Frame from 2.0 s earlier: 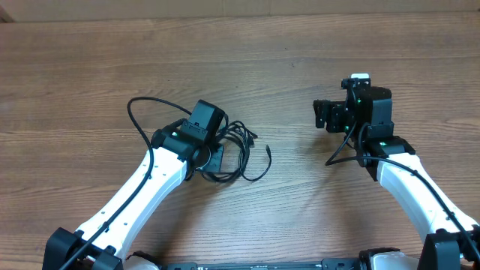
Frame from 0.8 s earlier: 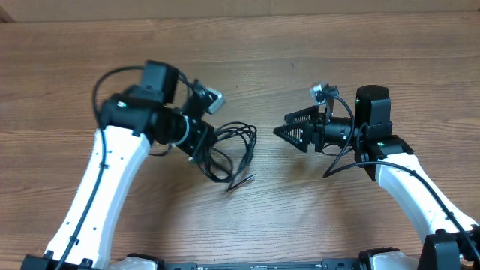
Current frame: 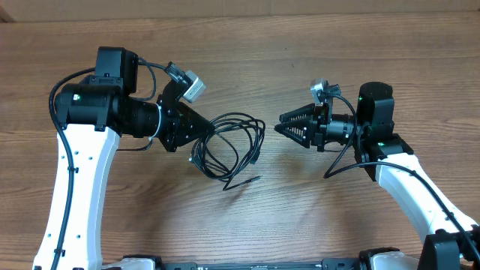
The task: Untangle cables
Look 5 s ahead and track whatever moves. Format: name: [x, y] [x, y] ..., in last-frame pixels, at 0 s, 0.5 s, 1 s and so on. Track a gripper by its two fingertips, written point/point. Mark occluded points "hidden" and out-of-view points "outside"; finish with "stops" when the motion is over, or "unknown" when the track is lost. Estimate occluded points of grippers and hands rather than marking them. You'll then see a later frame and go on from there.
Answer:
tangled black cable bundle: [228, 148] [233, 148] [238, 152] [239, 151] [242, 149] [247, 147] [247, 144] [255, 135] [264, 121] [266, 113] [264, 115]
robot's left gripper: [212, 128]/[212, 128] [218, 128]/[218, 128] [231, 133]/[231, 133] [232, 129]/[232, 129] [233, 127]/[233, 127] [238, 121]/[238, 121] [236, 117]/[238, 123] [227, 109]/[241, 136] [209, 113]/[233, 131] [218, 112]/[241, 134] [225, 104]/[248, 127]
robot's right gripper: [277, 127]/[280, 119] [277, 127]/[281, 116] [276, 135]/[279, 118] [276, 139]/[278, 119] [277, 145]/[277, 120] [276, 148]/[273, 120] [268, 139]/[268, 138] [274, 131]/[274, 131] [286, 115]/[286, 115] [287, 109]/[287, 109] [286, 109]/[286, 109]

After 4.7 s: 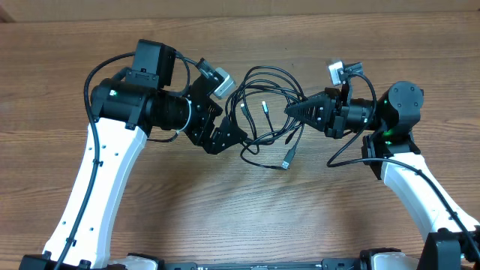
tangled black cable bundle: [266, 111] [263, 117] [261, 120] [257, 120] [250, 117] [244, 112] [243, 112] [244, 111] [246, 110] [248, 108] [251, 110]
robot's left gripper: [223, 113]/[245, 136] [229, 102]/[252, 125] [246, 112]/[252, 120] [246, 115]/[247, 116] [243, 117]/[243, 118] [225, 107]/[225, 107] [227, 108]/[228, 109] [228, 109]/[228, 109] [235, 109]/[236, 110] [236, 107]/[237, 107] [242, 108]/[242, 108]
robot's right gripper: [287, 108]/[287, 108] [283, 112]/[283, 112] [282, 114]/[282, 114] [282, 116]/[281, 112] [287, 122]/[282, 107] [286, 120]/[283, 108] [283, 110]/[285, 105] [283, 109]/[285, 104] [281, 110]/[283, 106] [281, 104]/[286, 102] [275, 105]/[281, 103]

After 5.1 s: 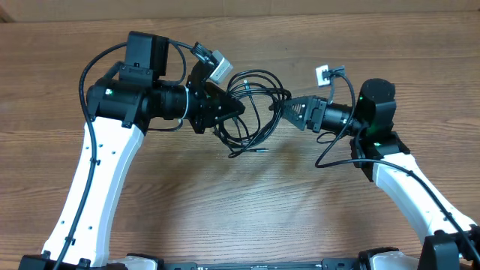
tangled black cable bundle: [252, 111] [251, 110] [253, 111] [255, 110] [256, 108] [251, 114] [244, 116] [237, 122] [240, 131] [248, 134] [258, 138]
robot's left gripper: [243, 108]/[243, 108] [243, 109]/[244, 109] [246, 109]/[246, 110] [246, 111]/[246, 111] [247, 111]/[247, 112] [245, 113]/[245, 113] [235, 112]/[235, 112] [228, 120]/[228, 120] [228, 129]/[228, 130] [237, 128]/[237, 129] [248, 137]/[248, 138]
robot's right gripper: [272, 107]/[278, 105] [272, 102]/[283, 101] [283, 94]/[304, 97] [316, 81]/[351, 85] [340, 81]/[375, 89] [313, 92]/[342, 92] [293, 109]/[310, 101] [291, 122]/[296, 102] [291, 123]/[296, 95] [287, 127]/[290, 97] [277, 136]/[279, 99]

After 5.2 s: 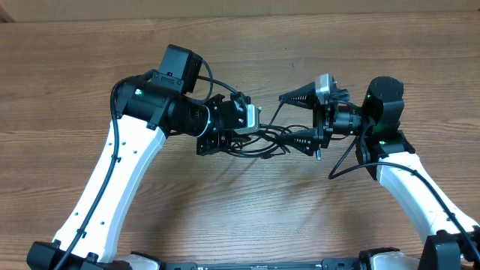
tangled black cable bundle: [261, 140] [262, 139] [263, 137] [264, 135] [268, 137] [275, 137] [281, 135] [289, 133] [298, 131] [299, 134] [299, 134]
robot's left gripper: [249, 138]/[249, 138] [252, 137]/[252, 137] [256, 133]/[256, 134] [256, 133]/[256, 133] [255, 121]/[256, 148] [254, 119]/[256, 157] [249, 131]/[253, 168] [248, 133]/[252, 169] [245, 122]/[251, 159] [245, 109]/[253, 147] [248, 82]/[260, 121]
robot's right gripper: [277, 135]/[279, 99] [278, 133]/[279, 101] [278, 129]/[279, 104] [278, 118]/[278, 118] [278, 117]/[278, 117] [279, 110]/[279, 110] [281, 101]/[281, 101] [300, 85]/[300, 85] [306, 101]/[306, 101] [306, 110]/[306, 110] [306, 110]/[306, 110]

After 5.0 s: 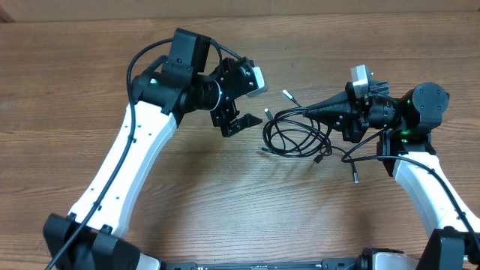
tangled black cable bundle: [299, 134] [299, 135] [300, 137] [300, 136] [300, 136] [300, 137] [299, 137] [299, 137] [300, 137] [299, 139] [287, 123]
robot's left gripper: [248, 83]/[260, 121] [260, 93]/[271, 126] [264, 96]/[274, 128] [266, 107]/[271, 121] [267, 113]/[267, 113] [246, 91]/[258, 123] [263, 95]/[268, 136] [271, 94]/[274, 136] [284, 127]/[284, 129] [286, 129]/[286, 129] [277, 123]/[278, 124]
robot's right gripper: [306, 111]/[306, 111] [306, 111]/[306, 110] [306, 111]/[306, 111] [306, 111]/[306, 110] [306, 111]/[306, 110] [306, 110]/[306, 110] [305, 111]/[305, 111] [304, 111]/[304, 111] [304, 112]/[304, 111] [304, 115]/[304, 109] [302, 115]/[306, 85]

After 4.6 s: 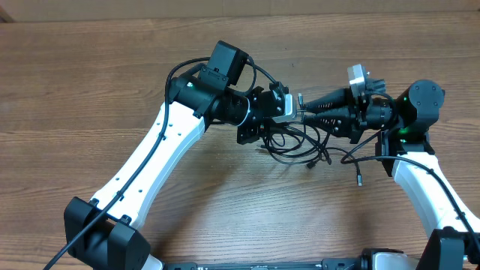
tangled black cable bundle: [299, 140] [285, 121] [272, 102] [242, 87] [233, 90] [244, 94] [256, 97] [261, 97] [264, 96] [268, 96] [270, 98]
robot's left gripper: [287, 129]/[287, 130] [274, 120]/[274, 121] [257, 94]/[257, 95] [220, 71]/[220, 71] [216, 73]/[216, 72] [232, 83]/[232, 82] [236, 82]/[236, 81] [239, 82]/[239, 82] [246, 85]/[246, 85] [254, 90]/[254, 89] [257, 91]/[257, 91]
robot's right gripper: [304, 117]/[303, 107] [302, 112]/[307, 83] [306, 85]/[318, 84] [307, 85]/[314, 99] [303, 87]/[305, 107] [281, 93]/[282, 112] [280, 93]/[281, 109] [268, 96]/[270, 112] [275, 87]/[277, 103] [280, 84]/[282, 98] [285, 93]/[285, 94]

